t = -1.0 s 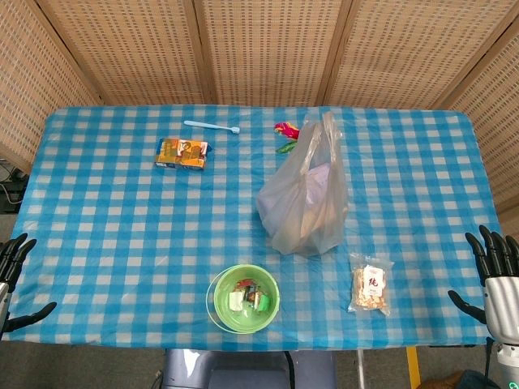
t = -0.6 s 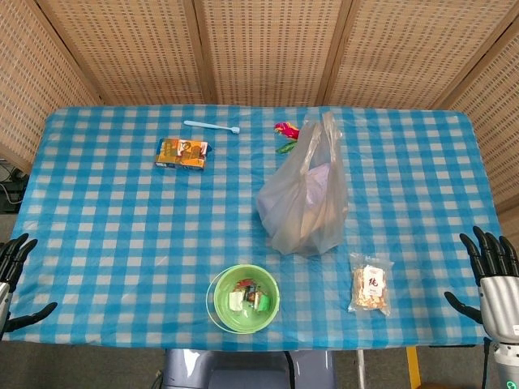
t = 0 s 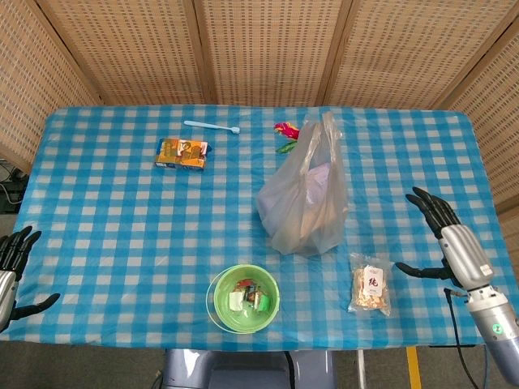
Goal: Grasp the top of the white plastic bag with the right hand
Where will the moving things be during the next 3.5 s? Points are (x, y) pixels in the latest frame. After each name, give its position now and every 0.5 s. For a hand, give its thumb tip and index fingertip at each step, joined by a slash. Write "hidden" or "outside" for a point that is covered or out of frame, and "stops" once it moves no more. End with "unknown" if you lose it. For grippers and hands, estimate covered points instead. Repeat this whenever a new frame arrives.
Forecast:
translucent white plastic bag: (306, 195) (306, 195) (302, 193) (301, 193) (297, 191) (290, 194) (284, 204) (285, 203)
left robot hand: (58, 295)/(40, 233) (60, 285)/(41, 223) (54, 280)/(31, 220) (49, 279)/(24, 218) (48, 278)/(23, 217) stops
right robot hand: (397, 264)/(407, 196) (345, 235)/(342, 157) (301, 218)/(290, 147) (287, 208)/(277, 146) (264, 187)/(257, 129) (258, 174)/(258, 129) (261, 169)/(271, 153) (267, 156)/(277, 156)

